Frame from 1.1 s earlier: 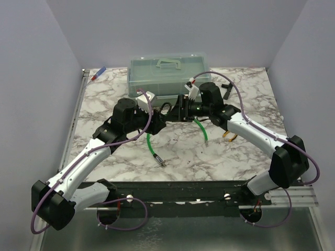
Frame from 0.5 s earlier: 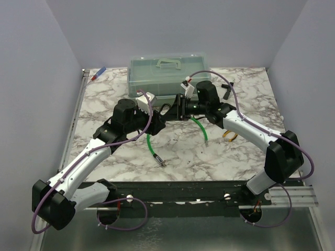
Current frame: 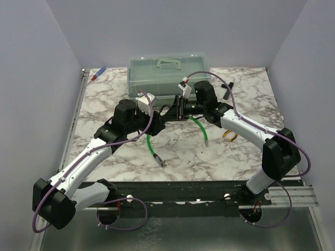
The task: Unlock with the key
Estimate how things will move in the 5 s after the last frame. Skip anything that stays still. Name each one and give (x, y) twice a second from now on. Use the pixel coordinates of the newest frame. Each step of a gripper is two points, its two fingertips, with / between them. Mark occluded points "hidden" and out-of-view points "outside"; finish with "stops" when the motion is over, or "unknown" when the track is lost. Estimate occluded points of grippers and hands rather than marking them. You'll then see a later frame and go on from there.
black padlock: (162, 115) (166, 121) (173, 126) (174, 127) (174, 126) (172, 124) (171, 125) (171, 125) (170, 125) (170, 126) (172, 131)
robot's left gripper: (157, 120)/(165, 125) (157, 119)/(169, 132) (164, 127)/(169, 140) (170, 130)/(171, 136) (172, 128)/(173, 130) (170, 127)/(172, 129) (170, 128)/(171, 129) (170, 128)/(171, 130) (170, 128)/(171, 129) (169, 126)/(170, 127) (171, 132)/(172, 134)
robot's right gripper: (162, 120)/(164, 120) (166, 125)/(168, 124) (176, 129)/(176, 126) (175, 132)/(175, 129) (176, 132)/(176, 124) (177, 128)/(177, 120) (174, 121)/(175, 114) (188, 106)/(190, 106) (171, 119)/(172, 118) (165, 118)/(169, 115) (169, 120)/(176, 112)

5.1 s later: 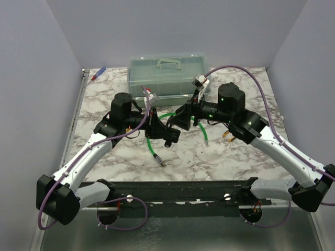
black padlock: (173, 132) (173, 135) (172, 139) (172, 136) (178, 138) (182, 145) stops
black-headed key: (168, 143) (169, 147) (167, 150) (165, 147) (171, 148) (176, 154) (175, 153) stops
robot's left gripper: (172, 133)/(172, 135) (173, 137)/(173, 139) (171, 142)/(171, 143) (171, 133)/(172, 143) (163, 126)/(170, 139) (159, 122)/(169, 133) (155, 119)/(167, 129) (151, 115)/(165, 125) (146, 111)/(161, 121) (129, 106)/(148, 111) (113, 103)/(134, 105)
robot's right gripper: (169, 120)/(176, 112) (169, 126)/(173, 117) (170, 126)/(170, 125) (174, 125)/(175, 125) (183, 130)/(183, 130) (186, 139)/(186, 139) (186, 135)/(186, 135) (184, 132)/(189, 131) (187, 116)/(200, 114) (210, 103)/(225, 102) (217, 109)/(232, 109)

